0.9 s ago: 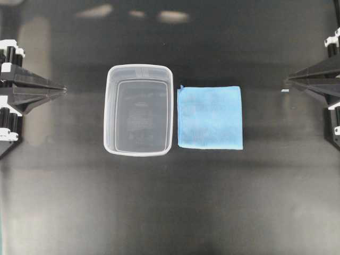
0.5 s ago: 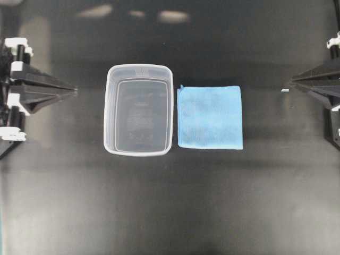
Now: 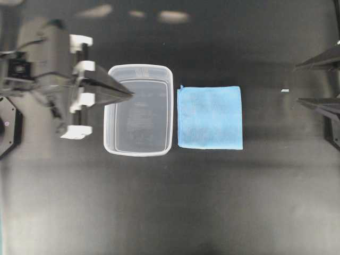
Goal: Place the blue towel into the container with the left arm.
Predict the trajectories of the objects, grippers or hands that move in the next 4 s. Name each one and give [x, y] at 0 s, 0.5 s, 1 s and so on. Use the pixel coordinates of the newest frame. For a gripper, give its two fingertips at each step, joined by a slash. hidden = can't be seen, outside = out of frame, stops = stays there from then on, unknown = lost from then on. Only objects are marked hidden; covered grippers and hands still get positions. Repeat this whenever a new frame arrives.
blue towel: [210, 117] [210, 117] [210, 117] [210, 117] [210, 117] [201, 110] [165, 106] [140, 108] [139, 114]
left gripper: [134, 94]/[132, 97] [187, 96]/[189, 116] [197, 101]/[198, 121] [205, 106]/[205, 124] [205, 109]/[205, 117] [195, 102]/[194, 106] [158, 98]/[158, 102] [136, 98]/[136, 107] [140, 97]/[142, 119]
right gripper: [294, 67]/[296, 100] [312, 59]/[312, 95] [316, 58]/[317, 94] [320, 58]/[321, 92] stops

